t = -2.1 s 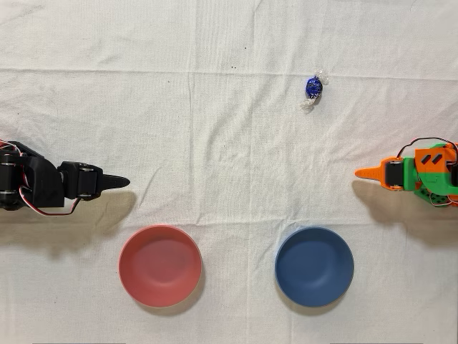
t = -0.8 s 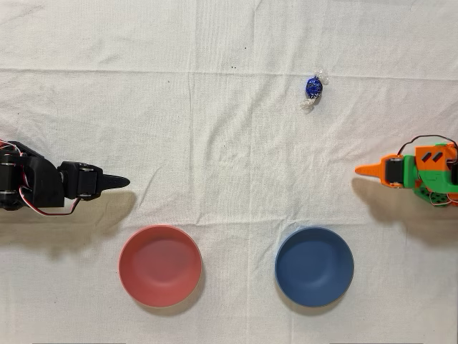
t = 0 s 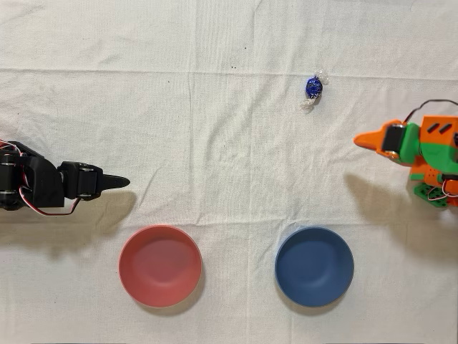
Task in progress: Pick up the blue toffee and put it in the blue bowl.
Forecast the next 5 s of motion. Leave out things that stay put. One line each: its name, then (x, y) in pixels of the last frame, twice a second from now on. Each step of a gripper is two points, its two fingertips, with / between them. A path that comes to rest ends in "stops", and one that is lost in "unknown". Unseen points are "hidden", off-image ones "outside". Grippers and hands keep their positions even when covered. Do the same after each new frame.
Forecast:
gripper: (343, 136)/(343, 136) (331, 101)/(331, 101) (328, 80)/(329, 81) (324, 78)/(337, 91) (320, 73)/(337, 91) (313, 75)/(330, 91) (304, 84)/(323, 99) (303, 88)/(322, 102) (300, 86)/(315, 97) (299, 85)/(307, 91) (299, 85)/(307, 90)

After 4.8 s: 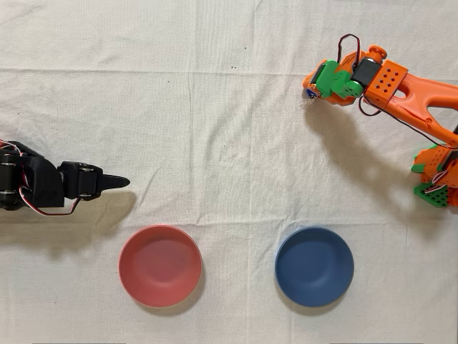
blue wrapped toffee: (314, 89) (317, 96) (316, 108) (309, 145) (312, 211) (325, 251) (321, 265) (313, 274) (309, 278) stops
gripper: (299, 85)/(307, 91) (301, 87)/(311, 92) (305, 105)/(314, 107) (294, 152)/(303, 149) (298, 227)/(306, 220) (315, 271)/(321, 262) (312, 276)/(317, 268) (307, 278)/(323, 257) (308, 272)/(330, 247) (302, 226)/(309, 221) (336, 180)/(336, 180)

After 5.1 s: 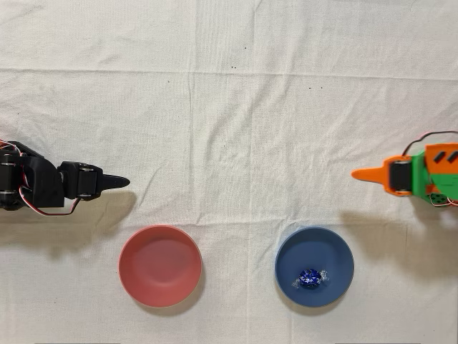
gripper: (342, 177)/(342, 177) (351, 174)/(351, 174) (346, 178)/(346, 178) (346, 173)/(347, 173) (347, 169)/(347, 169) stops

